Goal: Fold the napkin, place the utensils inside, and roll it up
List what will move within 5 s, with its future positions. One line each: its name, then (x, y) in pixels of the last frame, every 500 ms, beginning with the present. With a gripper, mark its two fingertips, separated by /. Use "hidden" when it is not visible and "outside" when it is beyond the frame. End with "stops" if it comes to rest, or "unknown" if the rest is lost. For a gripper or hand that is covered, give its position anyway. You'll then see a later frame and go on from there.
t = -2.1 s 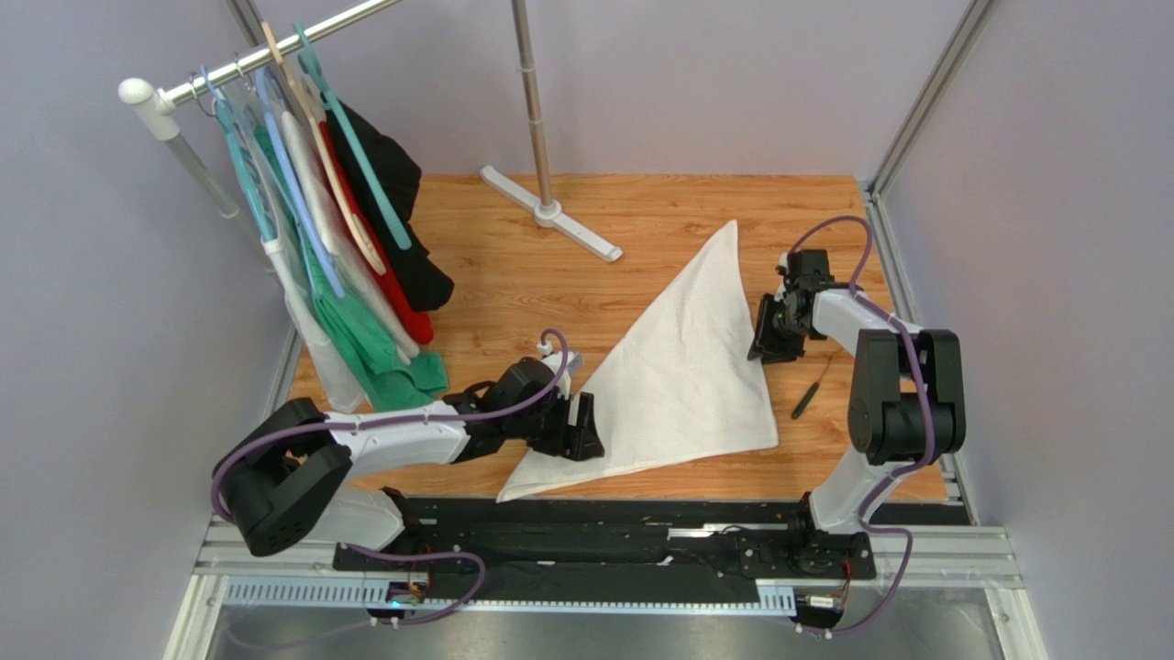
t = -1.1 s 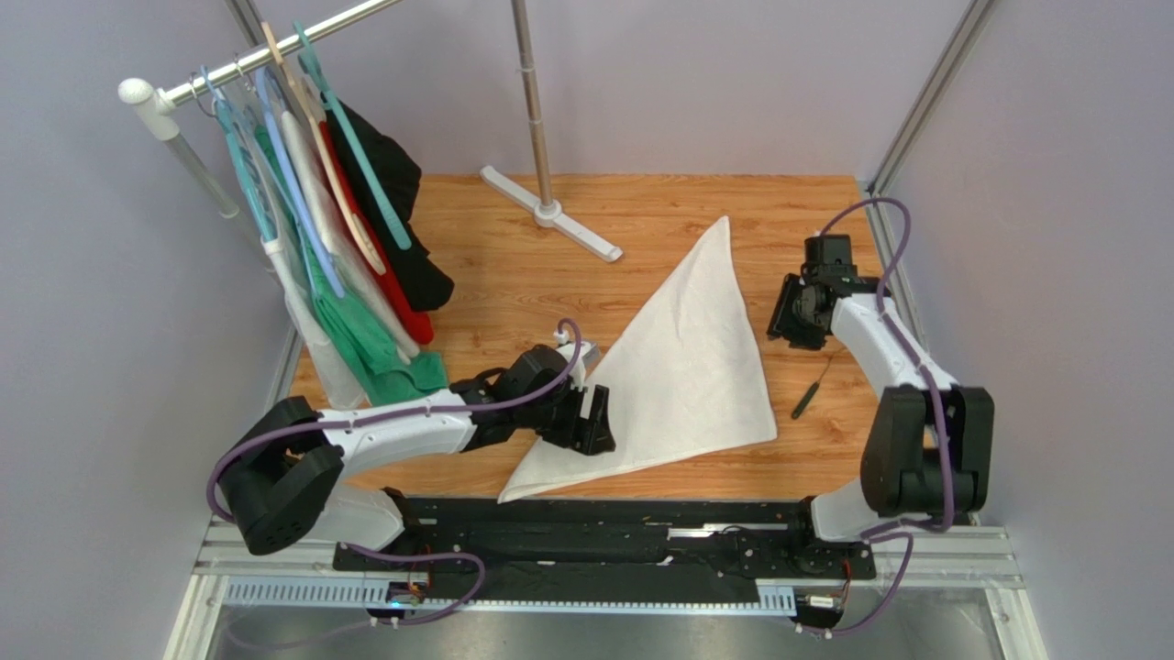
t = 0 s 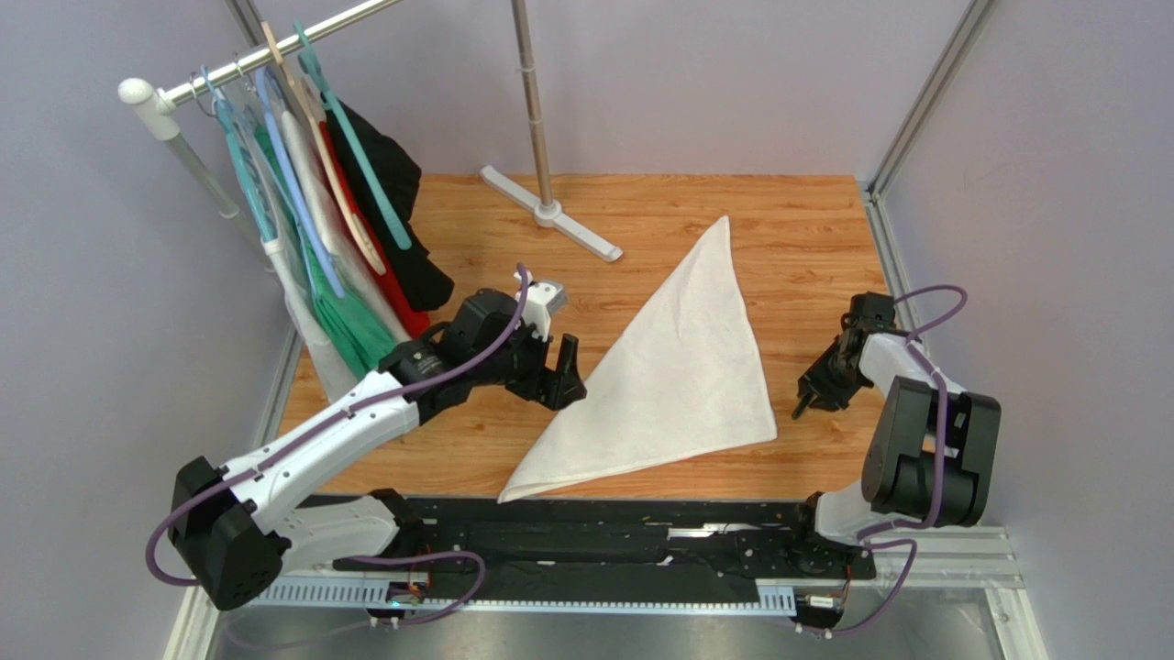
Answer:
black-handled fork: (813, 387) (806, 376) (768, 342) (660, 347) (645, 349) stops
robot's left gripper: (549, 374)/(585, 392) (523, 348)/(561, 368) (505, 338)/(543, 353) (494, 338)/(533, 354) (496, 339)/(534, 356) (497, 343)/(534, 361) (490, 341)/(528, 358) (542, 355)/(577, 370) (596, 362)/(625, 374) (607, 369)/(632, 380) (616, 368)/(633, 377)
robot's right gripper: (802, 394)/(813, 403) (806, 389)/(808, 391) (753, 346)/(756, 348) (652, 356)/(655, 357) (638, 363)/(641, 364) (628, 364)/(636, 367) (637, 325)/(658, 334) (673, 301)/(684, 305) (667, 310)/(677, 315) (729, 314)/(738, 321) (739, 320)/(748, 327)

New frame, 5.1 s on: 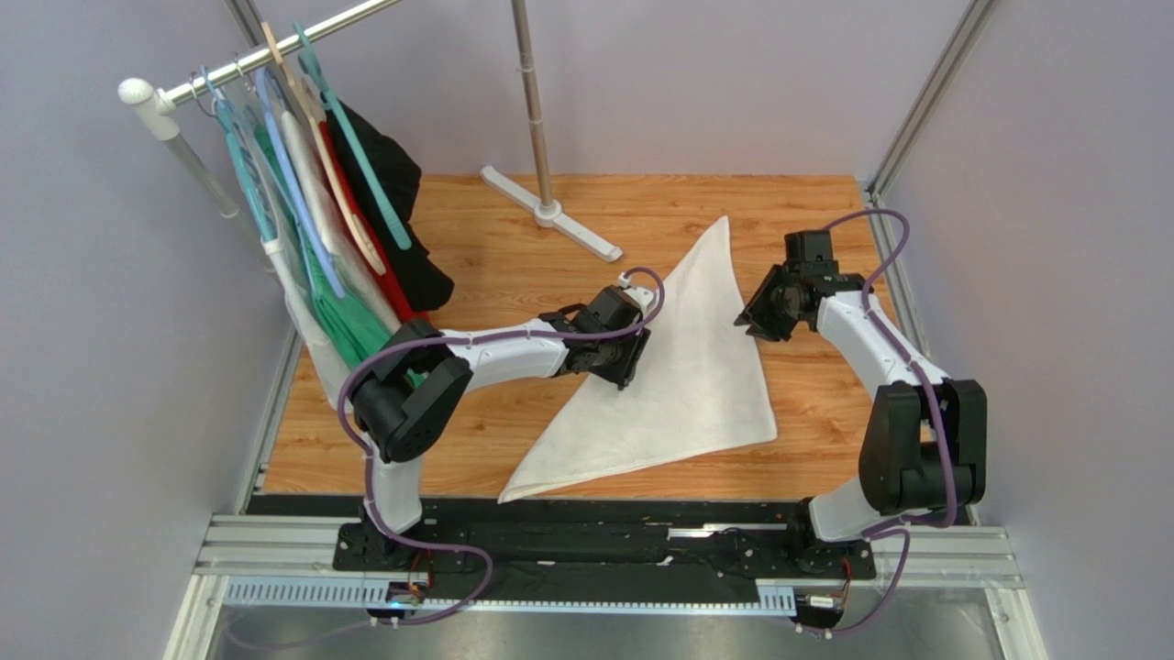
robot's left gripper: (617, 368)/(634, 376) (625, 371)/(632, 375) (623, 370)/(628, 373) (622, 370)/(625, 371) (621, 370)/(625, 371) (618, 368)/(622, 370) (611, 365)/(628, 373) (595, 336)/(637, 357) (543, 364)/(584, 378) stops
robot's right gripper: (739, 322)/(748, 329) (739, 328)/(749, 335) (740, 331)/(749, 338) (740, 332)/(749, 339) (743, 337)/(752, 344) (749, 339)/(759, 346) (755, 340)/(765, 348) (756, 342)/(770, 351) (748, 349)/(762, 355) (749, 341)/(764, 345) (751, 339)/(756, 341)

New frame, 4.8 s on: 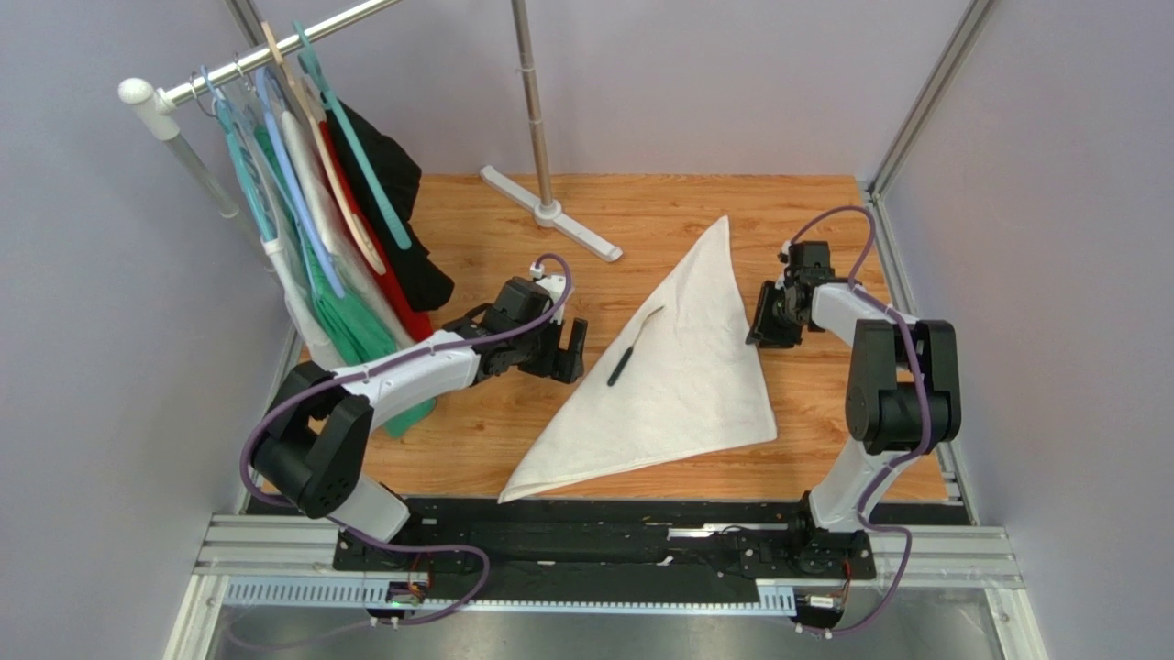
white cloth napkin: (673, 381) (671, 381) (679, 377) (698, 367) stops
black-handled fork: (631, 350) (629, 350) (638, 346) (659, 336) stops
robot's left gripper: (543, 359)/(582, 371) (541, 359)/(581, 371) (538, 360)/(578, 372) (537, 361)/(577, 373) (511, 327)/(553, 335) (482, 322)/(525, 329) stops
robot's right gripper: (750, 340)/(761, 343) (747, 339)/(748, 340) (752, 335)/(752, 335) (780, 324)/(781, 324) (720, 288)/(744, 289) (580, 442)/(594, 422) (538, 491)/(549, 467) (542, 493)/(552, 470) (545, 487)/(552, 473) (547, 487)/(554, 473) (537, 481)/(551, 458)

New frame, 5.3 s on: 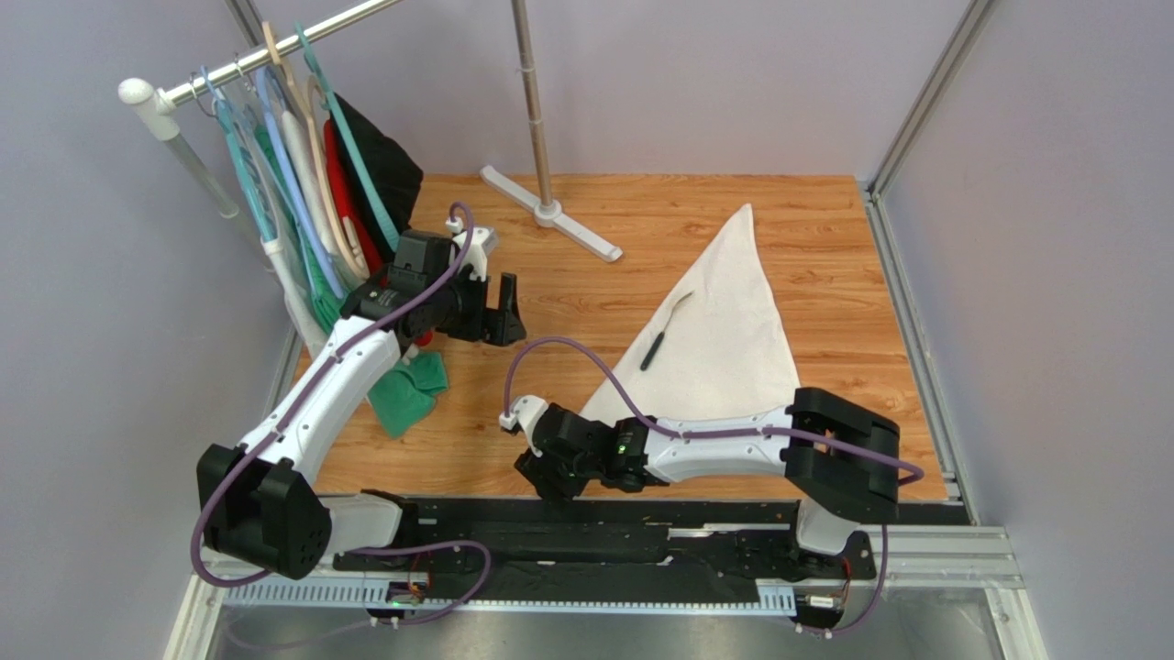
robot's right gripper: (541, 492)/(556, 470) (529, 486)/(545, 464) (532, 490)/(547, 468) (531, 481)/(546, 460) (533, 482)/(548, 461) (542, 483)/(557, 463) (545, 473)/(549, 467) (542, 480)/(542, 480) (551, 435)/(551, 435) (608, 368)/(608, 368) (640, 321)/(640, 321)

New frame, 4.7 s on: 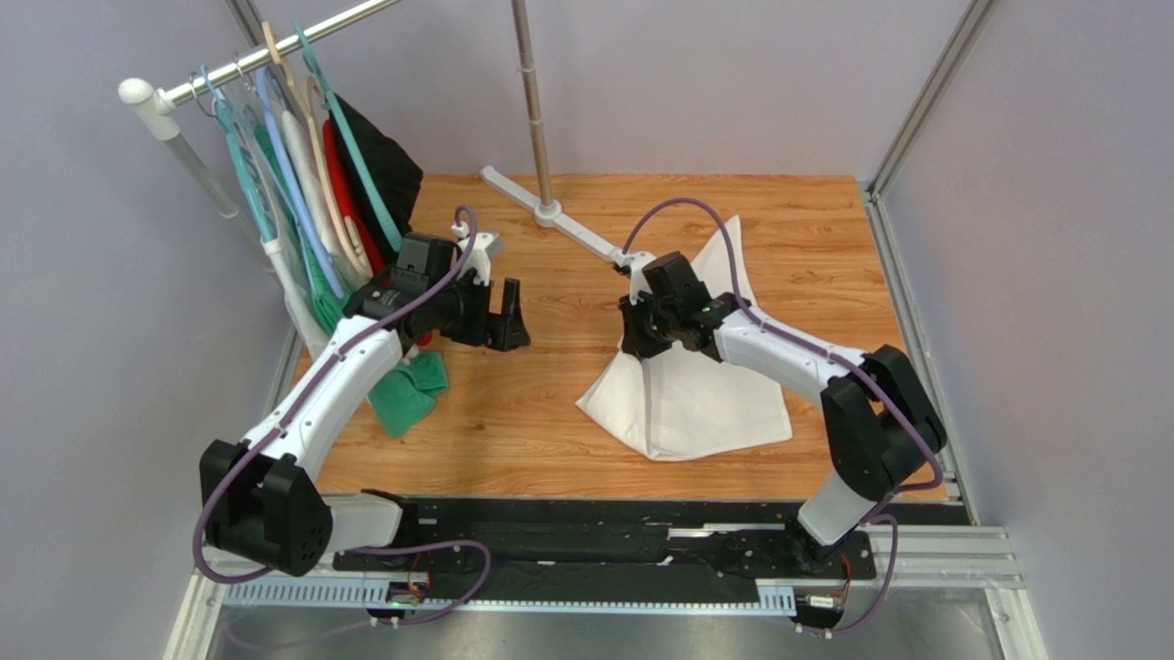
white cloth napkin: (695, 368) (702, 361) (706, 358) (706, 358) (706, 358) (706, 358) (706, 358) (706, 358) (701, 361) (658, 389) (649, 395)
robot's left gripper: (488, 332)/(528, 340) (490, 334)/(529, 342) (491, 336)/(530, 343) (492, 338)/(531, 345) (510, 346)/(548, 358) (571, 356)/(605, 363) (590, 362)/(617, 364) (601, 371)/(616, 372) (604, 384)/(604, 384) (564, 436)/(564, 436) (548, 449)/(567, 449)
robot's right gripper: (626, 347)/(626, 347) (649, 309)/(649, 309) (667, 294)/(667, 294) (669, 296)/(670, 295) (672, 285)/(697, 282) (693, 311)/(720, 311) (698, 315)/(724, 314) (697, 323)/(724, 322) (698, 326)/(725, 326) (688, 331)/(714, 330) (670, 323)/(696, 322)

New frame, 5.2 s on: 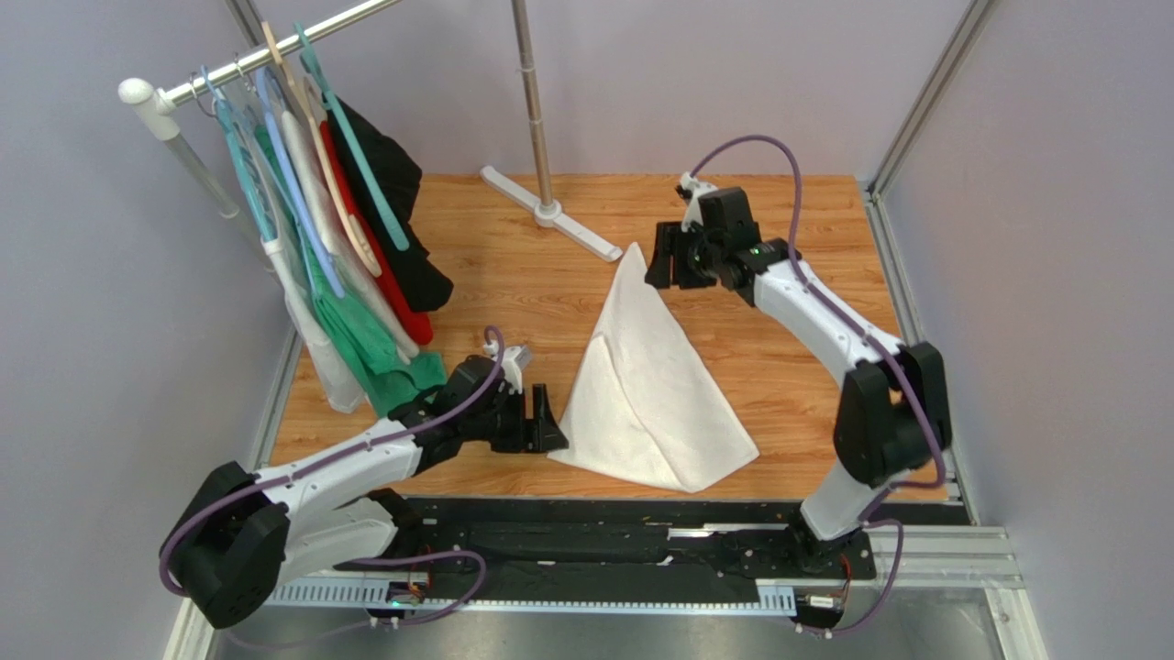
white cloth napkin: (646, 398) (646, 398) (646, 398) (646, 398) (646, 398) (646, 398) (646, 399) (647, 405) (648, 414) stops
robot's left gripper: (537, 442)/(567, 442) (527, 397)/(559, 396) (534, 400)/(565, 399) (543, 386)/(574, 385) (572, 353)/(593, 351) (584, 355)/(592, 354) (586, 354)/(593, 354) (585, 352)/(593, 352) (583, 352)/(590, 352) (558, 351)/(568, 351) (549, 362)/(559, 361)
robot's right gripper: (649, 278)/(675, 277) (626, 240)/(649, 238) (628, 253)/(649, 252) (626, 251)/(637, 250) (631, 252)/(631, 252) (636, 249)/(636, 249) (617, 244)/(617, 244) (599, 287)/(599, 287) (584, 342)/(584, 342) (567, 370)/(567, 370) (558, 410)/(558, 410)

